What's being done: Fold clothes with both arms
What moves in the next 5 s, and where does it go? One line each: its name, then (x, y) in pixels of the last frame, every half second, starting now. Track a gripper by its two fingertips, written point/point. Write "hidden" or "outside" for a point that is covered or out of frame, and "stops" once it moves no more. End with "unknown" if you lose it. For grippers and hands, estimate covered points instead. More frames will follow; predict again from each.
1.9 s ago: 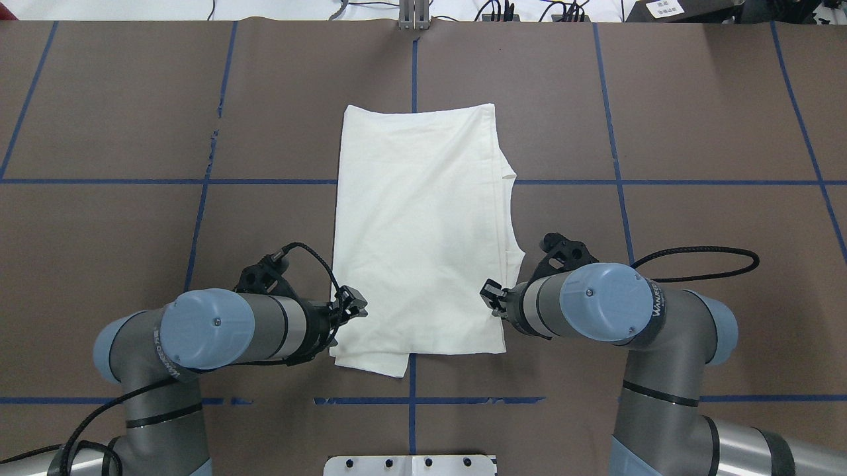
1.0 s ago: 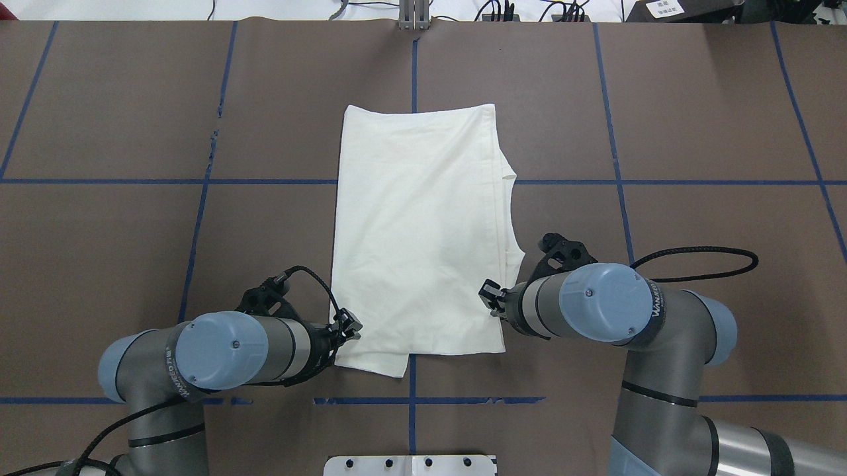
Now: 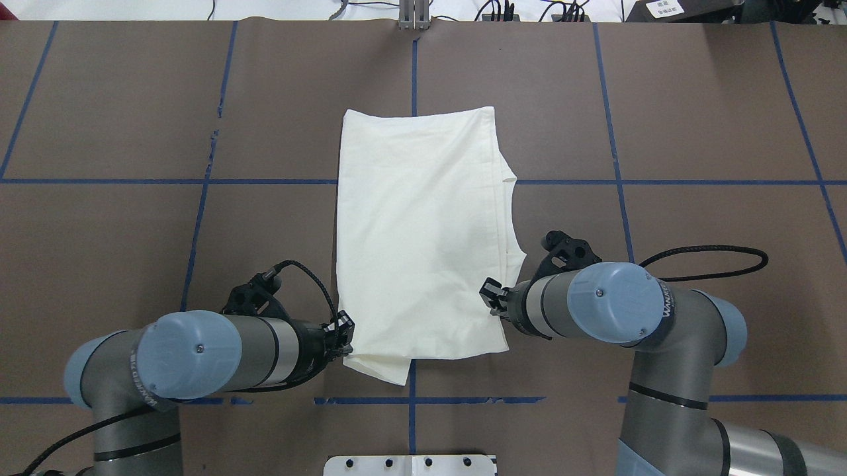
white garment: (425, 238) (426, 234) (427, 228) (435, 210) (430, 198) (425, 192) (420, 187) stops
robot's left gripper: (349, 346)/(350, 346) (354, 353)/(355, 352) (347, 294)/(348, 293) (353, 219)/(354, 218) (344, 170)/(344, 170) (336, 145)/(338, 143) (314, 148)/(332, 134) (323, 200)/(323, 200) (346, 221)/(346, 221) (357, 219)/(357, 218) (367, 221)/(367, 221)
robot's right gripper: (496, 310)/(498, 312) (516, 307)/(518, 309) (514, 236)/(517, 238) (497, 185)/(499, 187) (474, 148)/(476, 150) (466, 136)/(468, 138) (470, 136)/(471, 137) (472, 133)/(474, 134) stops

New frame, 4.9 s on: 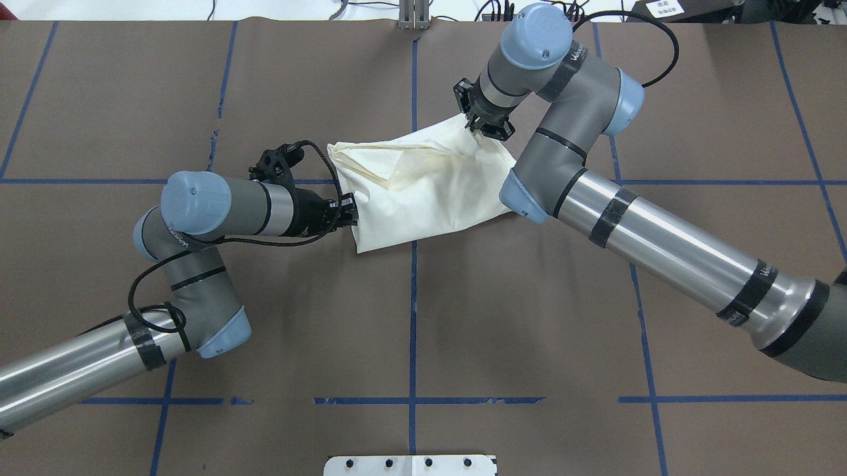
robot's left gripper: (365, 220)/(365, 219) (378, 238)/(378, 238) (384, 264)/(384, 264) (367, 255)/(368, 254) (343, 224)/(350, 219) (335, 202)/(342, 197) (334, 195)/(341, 190) (332, 192)/(339, 188) (339, 186)/(347, 181) (381, 177)/(389, 171) (404, 208)/(405, 207)
robot's right gripper: (471, 128)/(472, 130) (471, 128)/(472, 130) (472, 130)/(474, 132) (475, 131)/(477, 133) (484, 117)/(493, 127) (456, 105)/(488, 139) (440, 175)/(454, 187) (441, 152)/(441, 152) (462, 106)/(462, 106) (476, 84)/(476, 84) (497, 73)/(497, 73)

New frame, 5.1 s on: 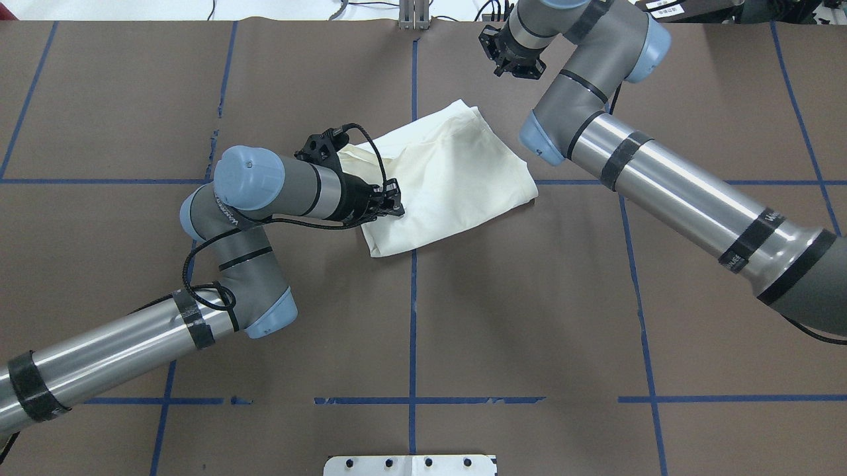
robot's left gripper: (404, 209)/(404, 209) (391, 218)/(391, 218) (368, 231)/(368, 231) (329, 213)/(329, 213) (221, 180)/(221, 180) (101, 138)/(101, 138) outside outside outside outside outside
robot's right gripper: (499, 72)/(499, 72) (509, 73)/(509, 73) (514, 69)/(514, 69) (537, 68)/(537, 68) (630, 74)/(630, 74) (725, 111)/(725, 111) (819, 147)/(819, 147) outside outside outside outside

